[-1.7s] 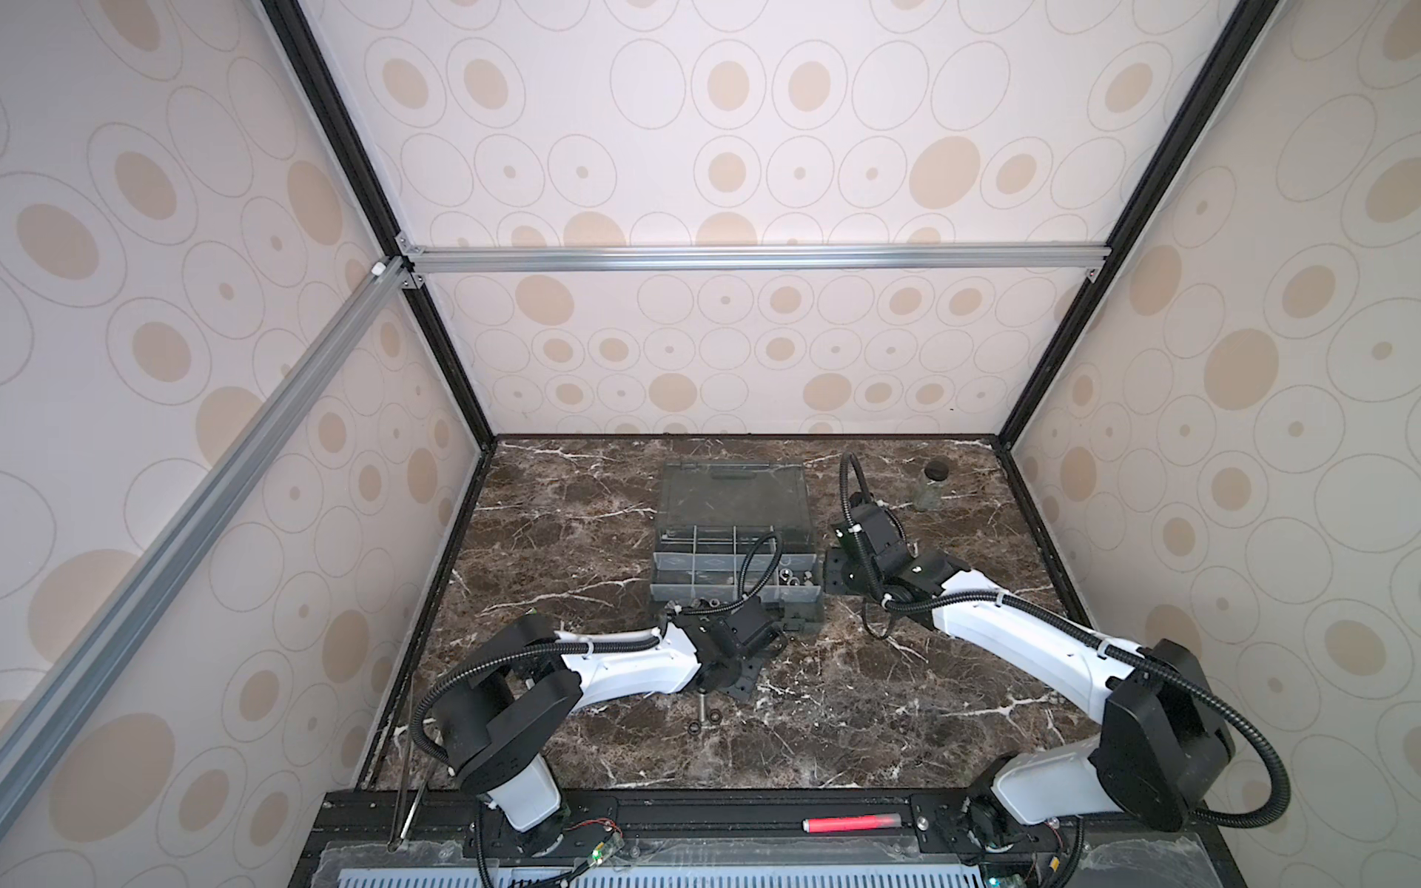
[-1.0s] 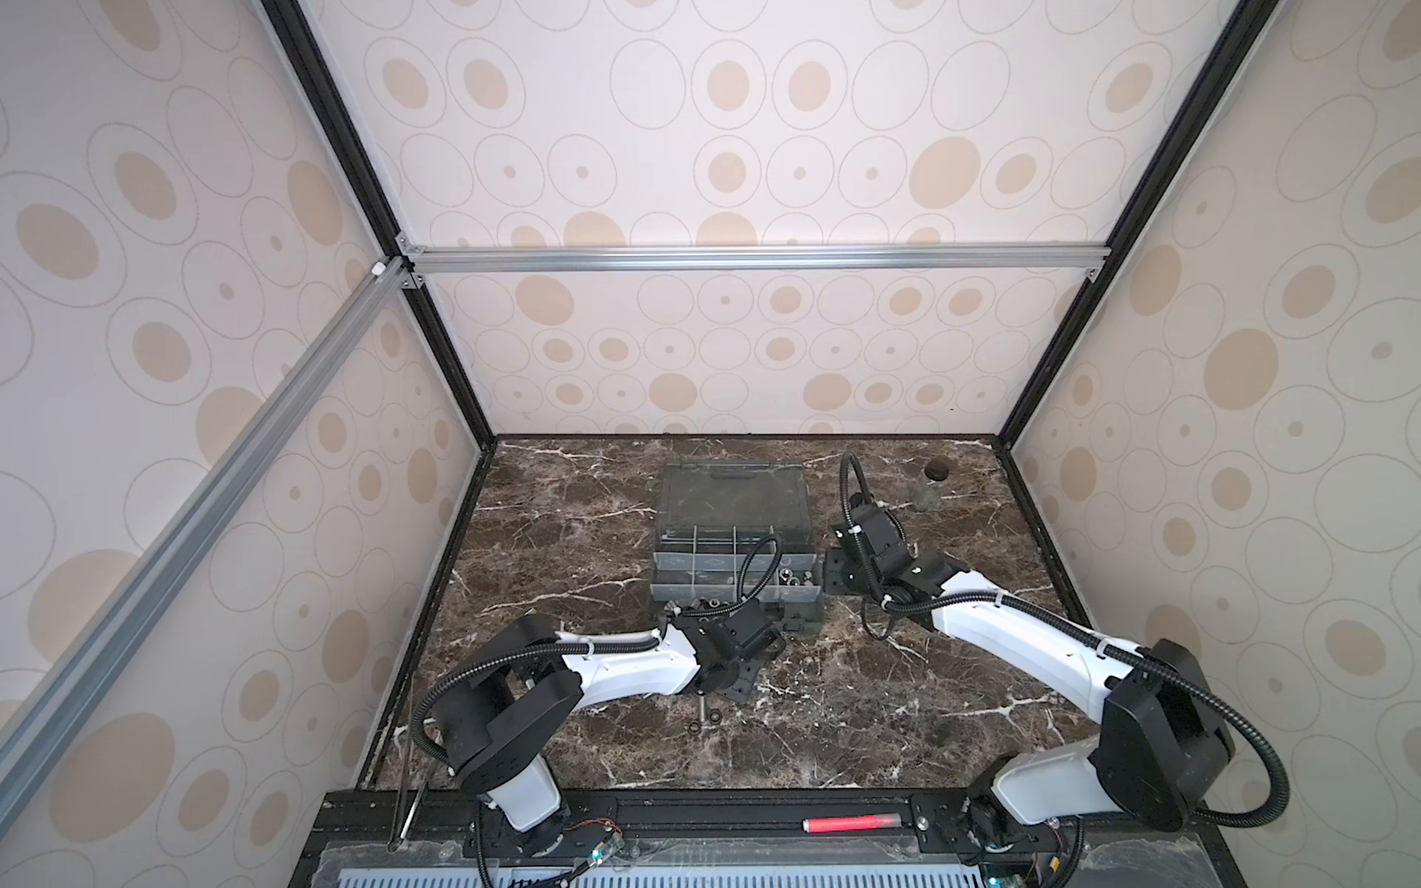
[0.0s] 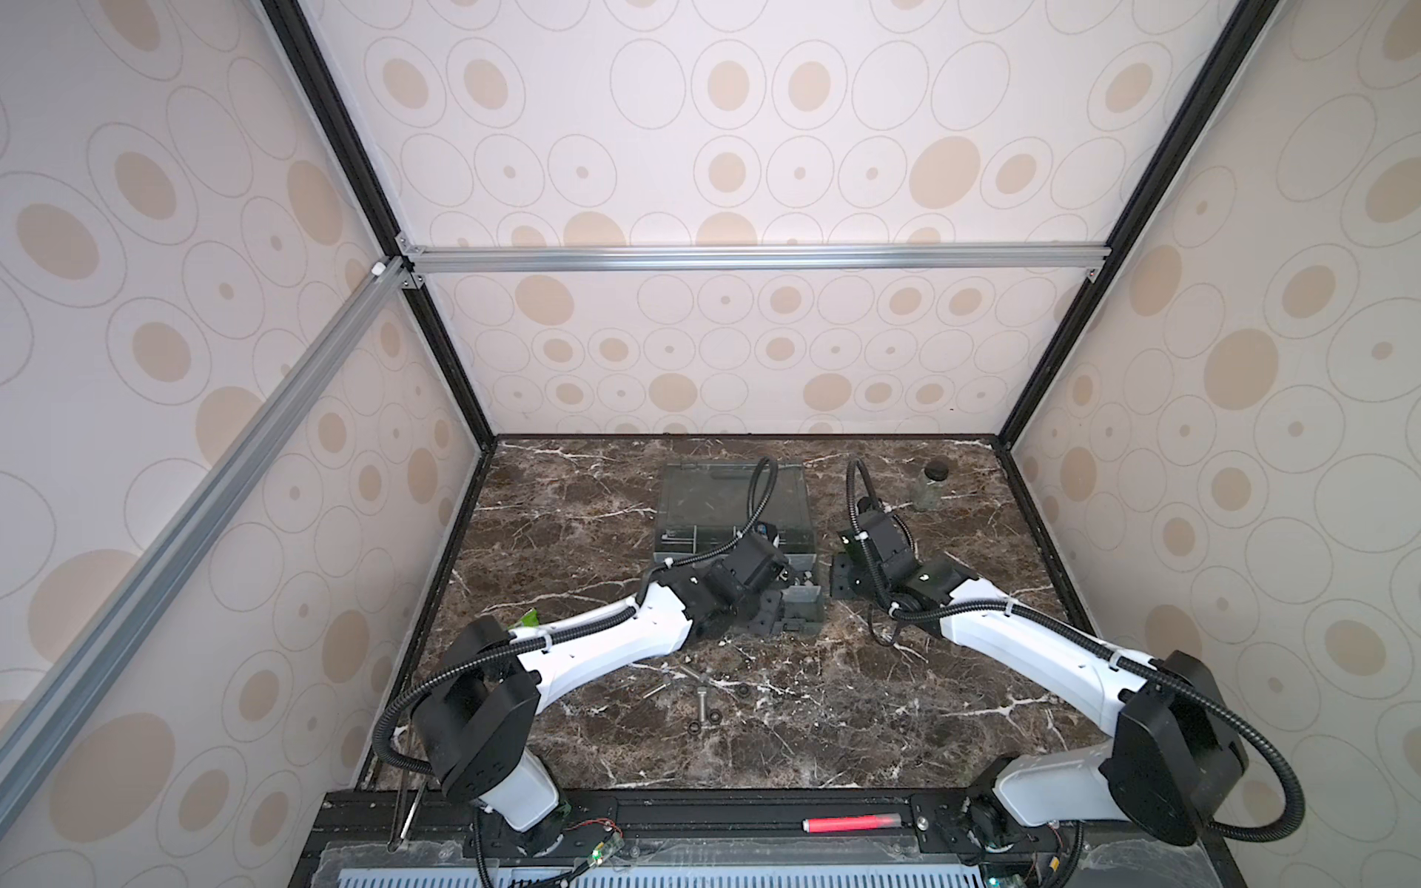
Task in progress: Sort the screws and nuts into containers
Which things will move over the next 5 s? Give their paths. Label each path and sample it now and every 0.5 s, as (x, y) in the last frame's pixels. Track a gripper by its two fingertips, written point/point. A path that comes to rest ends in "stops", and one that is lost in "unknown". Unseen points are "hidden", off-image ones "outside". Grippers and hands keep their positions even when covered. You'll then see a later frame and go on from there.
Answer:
left gripper: (779, 593)/(775, 602) (768, 554)/(764, 563) (762, 543)/(756, 557) (721, 567)/(719, 584) (684, 595)/(685, 614) (663, 611)/(666, 631) stops
right gripper: (837, 586)/(839, 568) (843, 590)/(845, 572) (844, 591)/(846, 573) (838, 603)/(841, 585) (806, 646)/(810, 628) (760, 682)/(762, 665) (735, 686)/(738, 669) (728, 688)/(730, 671) stops

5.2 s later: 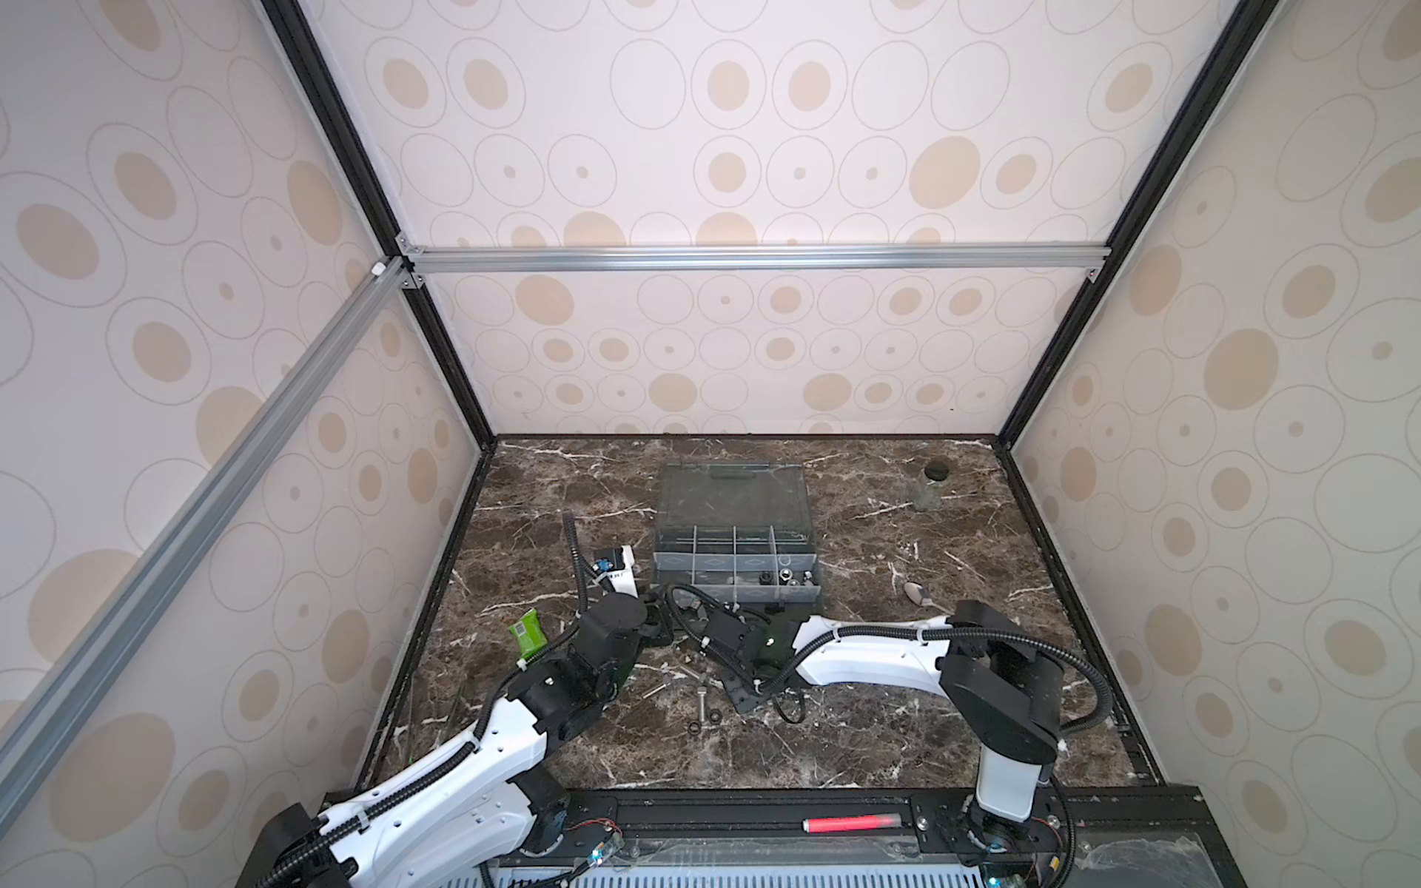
left gripper: (664, 615)/(666, 635) (662, 619)/(664, 639) (663, 621)/(666, 641) (666, 622)/(668, 642) (668, 622)/(670, 642) (672, 634)/(672, 654) (683, 654)/(680, 674) (704, 686)/(697, 706) (722, 701)/(714, 721) (731, 706)/(722, 725) (737, 709)/(729, 726)
right gripper: (724, 686)/(726, 679) (759, 588)/(762, 582) (752, 559)/(754, 552) (746, 561)/(750, 549) (754, 564)/(759, 548) (764, 567)/(769, 551) (773, 570)/(777, 554) (779, 573)/(784, 557) stops

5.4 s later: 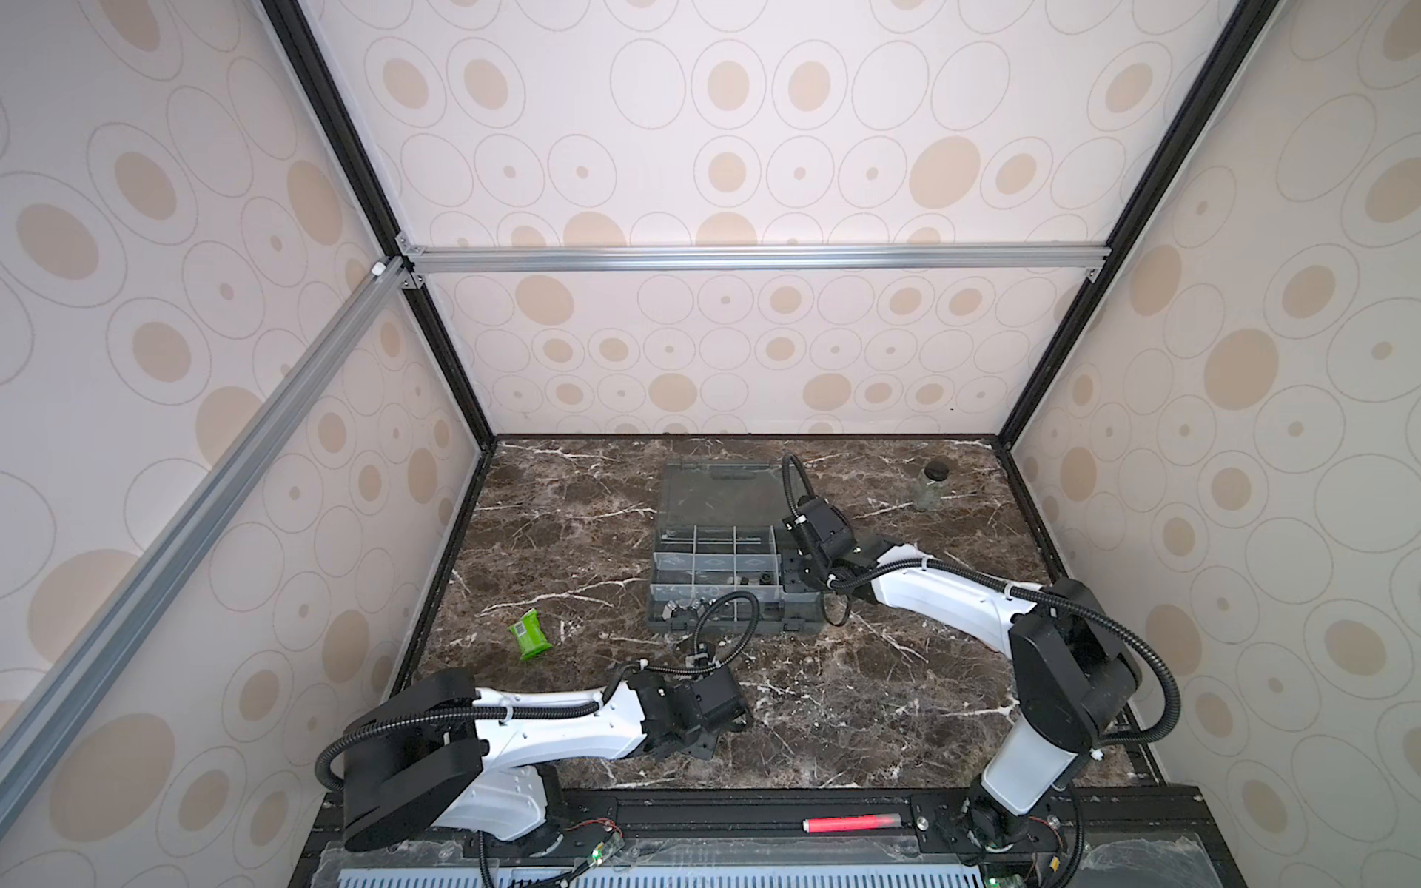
left gripper: (744, 710)/(735, 726) (743, 714)/(738, 721) (736, 707)/(731, 714) (746, 616)/(742, 622) (763, 555)/(758, 562) (768, 545)/(764, 553) (753, 539)/(746, 555) (722, 551)/(720, 569) (688, 570)/(689, 588) (666, 583)/(668, 603) (655, 587)/(657, 607)
right gripper: (788, 577)/(793, 562) (789, 578)/(793, 562) (794, 582)/(798, 566) (806, 580)/(811, 565) (819, 579)/(823, 564) (828, 580)/(833, 564) (830, 582)/(835, 566) (819, 609)/(823, 592) (790, 668)/(792, 651) (754, 698)/(757, 680) (723, 716)/(727, 698)

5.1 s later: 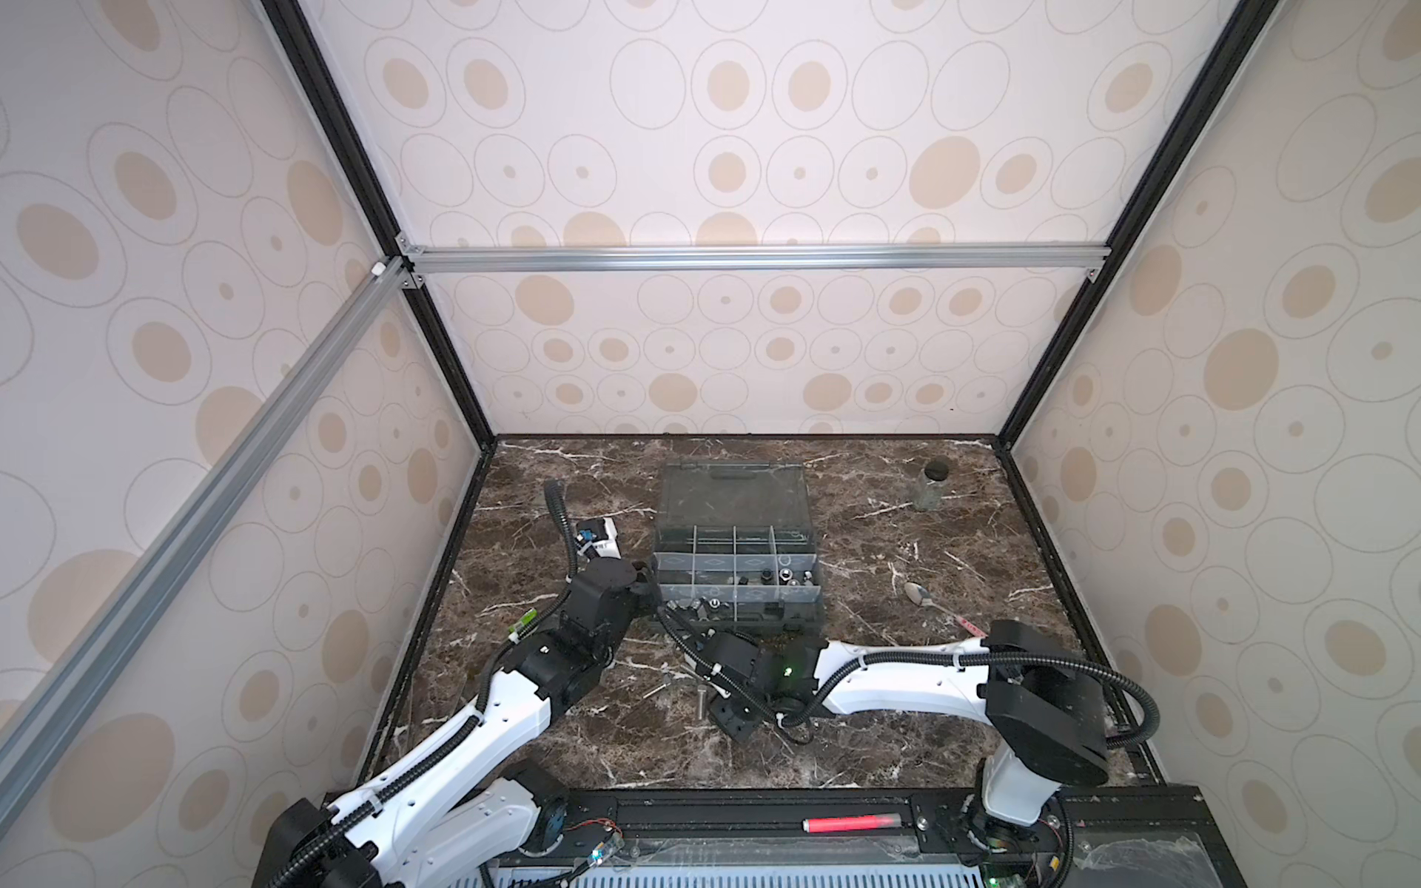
right gripper: (717, 719)/(722, 702) (708, 722)/(715, 706) (707, 723)/(715, 709) (711, 717)/(716, 710) (717, 699)/(722, 693) (755, 575)/(757, 568) (752, 575)/(754, 567) (748, 575)/(750, 566) (753, 577)/(758, 562) (763, 576)/(767, 560) (769, 579)/(774, 563)

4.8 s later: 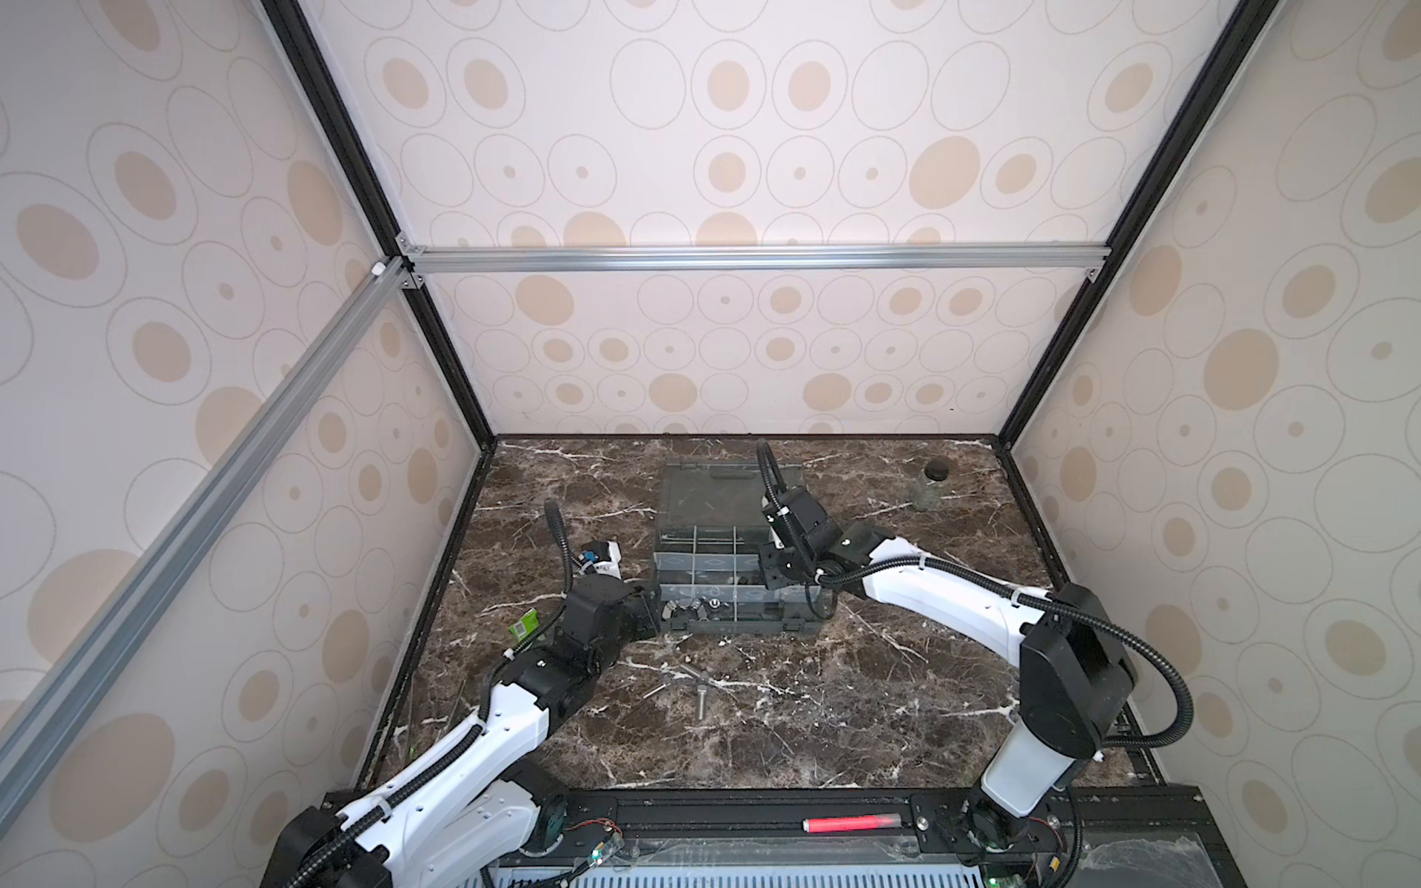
silver bolt 1: (690, 677) (690, 677) (690, 677) (690, 677) (690, 677) (690, 677) (690, 677) hidden hidden hidden (715, 577)
left gripper: (653, 604)/(655, 624) (660, 619)/(660, 639) (667, 637)/(665, 657) (674, 655)/(669, 674) (685, 664)/(677, 684) (693, 667)/(685, 685) (698, 665)/(693, 672) (717, 606)/(712, 613) (728, 546)/(723, 554) (722, 544)/(718, 559) (693, 558)/(692, 576)
right gripper: (766, 577)/(770, 562) (773, 582)/(777, 566) (779, 589)/(783, 572) (784, 595)/(789, 578) (786, 597)/(791, 579) (786, 597)/(791, 579) (787, 597)/(791, 579) (793, 597)/(798, 579) (811, 597)/(815, 579) stops

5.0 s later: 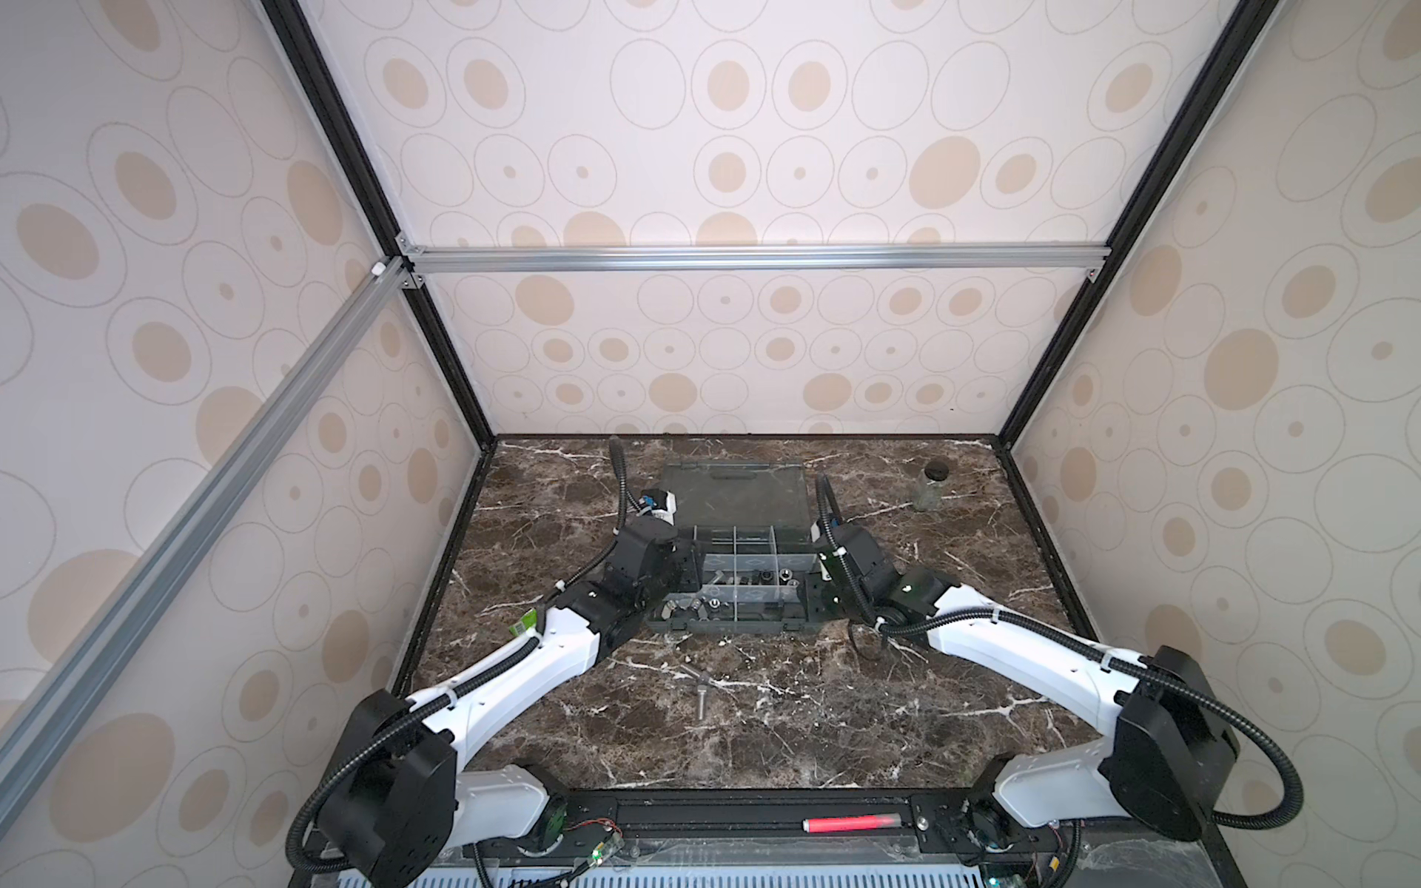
silver bolt 2: (671, 668) (671, 668) (671, 668) (671, 668) (671, 668) (671, 667) (686, 634) (706, 586) hidden hidden hidden
left gripper: (690, 559)/(690, 577) (671, 577)/(675, 595) (639, 599)/(646, 617) (617, 616)/(624, 634) (608, 626)/(614, 644) (610, 630)/(617, 648) (615, 630)/(622, 648) (622, 630)/(629, 648) stops
right gripper: (808, 606)/(813, 588) (773, 642)/(777, 624) (731, 657)/(735, 639) (692, 663)/(698, 645) (673, 673)/(680, 657) (671, 671)/(677, 662) (685, 636)/(690, 630) (701, 586)/(706, 578) (694, 579)/(701, 568) (696, 572)/(703, 559) (699, 566)/(706, 553)

